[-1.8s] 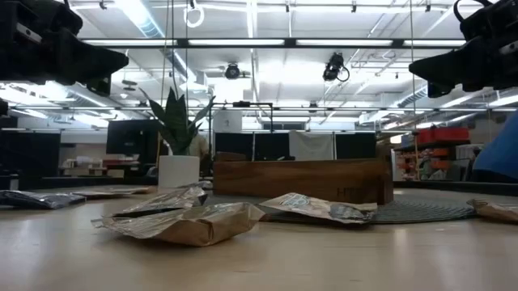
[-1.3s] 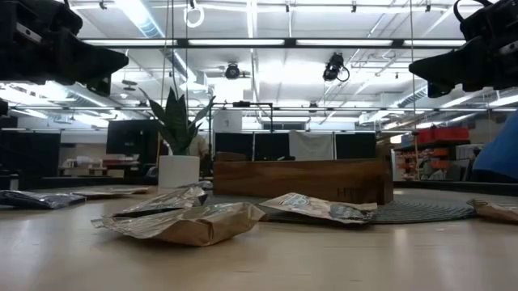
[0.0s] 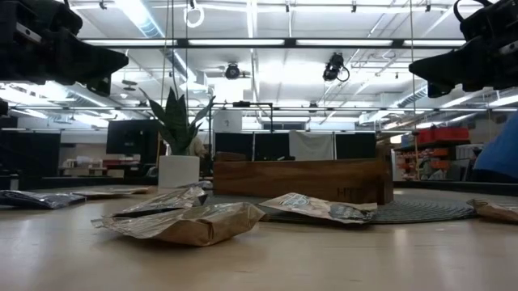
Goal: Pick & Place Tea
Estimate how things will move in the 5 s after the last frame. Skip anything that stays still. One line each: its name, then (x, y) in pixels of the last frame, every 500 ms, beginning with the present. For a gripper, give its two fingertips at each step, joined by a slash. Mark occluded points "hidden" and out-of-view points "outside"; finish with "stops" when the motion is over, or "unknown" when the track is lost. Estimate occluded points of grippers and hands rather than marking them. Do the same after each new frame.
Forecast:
robot's right gripper: (412, 67)/(408, 70) (412, 67)/(408, 70) (412, 67)/(408, 70) (412, 67)/(408, 70) (412, 67)/(408, 70) (412, 67)/(408, 70) (412, 67)/(408, 70) (410, 66)/(407, 71) (411, 66)/(409, 72) (417, 79)/(414, 85) (441, 88)/(430, 111)

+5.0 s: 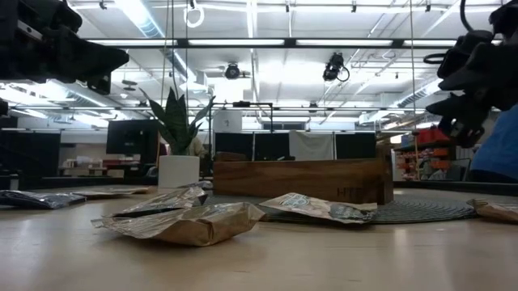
tan tea pouch: (499, 210) (499, 210) (499, 210) (499, 210) (496, 209) (494, 207) (494, 209) (495, 210) (495, 208) (497, 205) (497, 199)
robot's right gripper: (441, 88)/(430, 111) (437, 54)/(423, 79) (472, 108)/(450, 127) (501, 190)/(468, 187) (490, 208)/(458, 200) (481, 207)/(472, 205) (487, 193)/(473, 192) outside/(494, 210) outside/(503, 216) (516, 217)/(515, 217) (512, 206)/(512, 206)

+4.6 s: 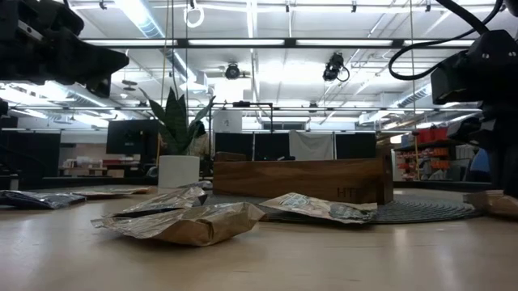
tan tea pouch: (498, 204) (497, 197) (428, 154) (359, 111) (315, 77) (299, 61) (297, 59) (294, 60) (291, 62) (295, 48) (300, 28)
robot's left gripper: (128, 63)/(124, 60) (129, 54)/(127, 50) (137, 46)/(133, 37) (172, 65)/(167, 46) (218, 58)/(218, 41) (258, 54)/(261, 39) (278, 58)/(283, 43) (278, 61)/(282, 48) (277, 65)/(277, 64) (279, 54)/(280, 54) (284, 33)/(284, 33)
robot's right gripper: (516, 216)/(515, 216) (503, 195)/(503, 195) (397, 118)/(397, 118) (344, 102)/(344, 102) (315, 68)/(315, 68) (300, 56)/(300, 56) (300, 56)/(300, 56) (296, 55)/(296, 55) (297, 57)/(297, 56) (320, 12)/(321, 17) (320, 5)/(318, 17)

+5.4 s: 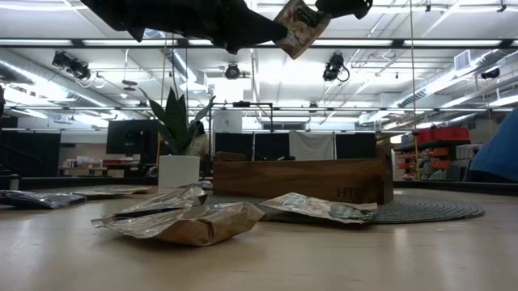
tan tea pouch: (300, 27) (302, 24) (316, 42) (335, 58) (353, 70) (357, 83) (355, 106) (355, 127) (355, 148) (355, 161) (355, 165)
robot's left gripper: (285, 31)/(285, 31) (285, 30)/(285, 29) (280, 47)/(280, 44) (280, 40)/(279, 35) outside (221, 30)/(217, 23) (188, 37)/(183, 30) (187, 39)/(182, 33) stops
robot's right gripper: (316, 9)/(314, 20) (312, 10)/(312, 14) (324, 29)/(324, 29) (352, 48)/(352, 48) (366, 58)/(366, 58) (367, 61)/(367, 61) (362, 96)/(362, 96) (354, 121)/(354, 121) (355, 147)/(355, 147) (357, 148)/(357, 148) (363, 146)/(365, 147)

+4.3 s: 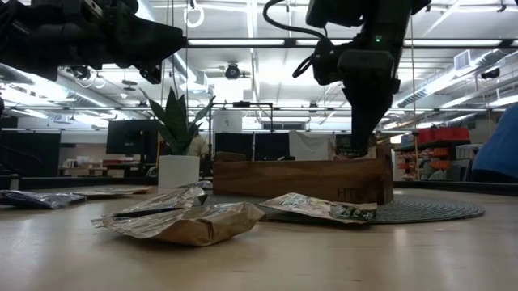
robot's right gripper: (357, 148)/(357, 148) (359, 149)/(360, 149) (355, 119)/(358, 122) (336, 68)/(338, 82) (368, 35)/(368, 57) (385, 40)/(388, 66) (399, 116)/(406, 141) (386, 160)/(394, 185) (364, 167)/(378, 197) (361, 164)/(375, 195) (359, 178)/(372, 208)

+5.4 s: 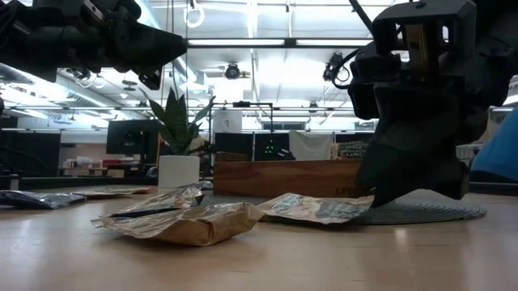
tan tea pouch: (313, 209) (306, 205) (313, 193) (307, 155) (294, 113) (287, 91) (284, 87) (283, 89) (284, 88) (288, 76) (295, 40)
robot's left gripper: (187, 48)/(182, 41) (187, 48)/(182, 41) (187, 50)/(182, 42) (187, 58)/(182, 48) (193, 63)/(181, 44) (222, 80)/(212, 62) (249, 85)/(240, 65) (263, 92)/(255, 73) (259, 86)/(259, 85) (265, 80)/(264, 79) (273, 32)/(273, 31)
robot's right gripper: (360, 186)/(366, 201) (356, 191)/(356, 192) (361, 172)/(361, 172) (341, 116)/(341, 116) (324, 78)/(324, 78) (308, 59)/(308, 59) (305, 62)/(305, 62) (303, 62)/(303, 62) (301, 62)/(301, 62) (309, 20)/(311, 25) outside

